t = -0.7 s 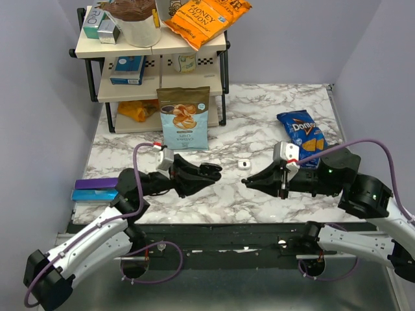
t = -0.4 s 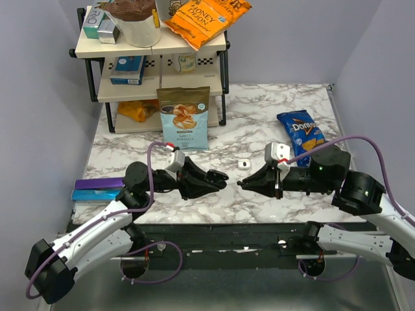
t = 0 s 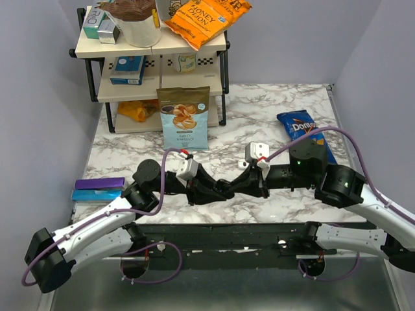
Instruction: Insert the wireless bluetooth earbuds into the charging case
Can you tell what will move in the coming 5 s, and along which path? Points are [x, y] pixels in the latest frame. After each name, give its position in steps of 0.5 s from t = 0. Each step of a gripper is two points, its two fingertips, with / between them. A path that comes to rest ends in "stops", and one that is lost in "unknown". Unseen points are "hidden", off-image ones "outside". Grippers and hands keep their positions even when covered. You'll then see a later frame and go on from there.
black charging case: [224, 188] [225, 189] [226, 190] [226, 189] [226, 188] [226, 184] [224, 181] [224, 179] [224, 181] [226, 177] [225, 182]
robot's left gripper: [228, 190]/[227, 197] [229, 192]/[228, 199] [229, 193]/[228, 200] [229, 192]/[229, 199] [230, 191]/[229, 198] [230, 189]/[230, 196] [229, 185]/[229, 192] [226, 181]/[227, 188] [227, 181]/[228, 188] [227, 177]/[228, 183] [226, 184]/[230, 185]
robot's right gripper: [230, 188]/[230, 185] [225, 191]/[225, 189] [224, 193]/[224, 190] [224, 192]/[224, 189] [224, 191]/[224, 186] [223, 192]/[225, 182] [246, 163]/[249, 156] [233, 160]/[233, 160] [225, 169]/[225, 169] [236, 165]/[237, 164] [253, 172]/[255, 170]

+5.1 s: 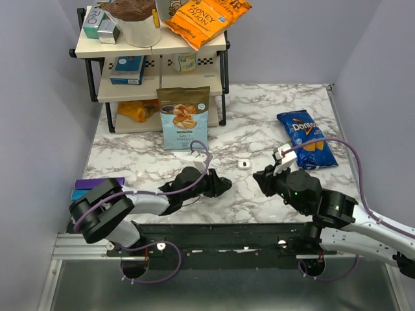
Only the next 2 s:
robot's left gripper: [226, 185]/[230, 186] [225, 181]/[229, 181] [217, 172]/[231, 171] [182, 164]/[200, 160] unknown

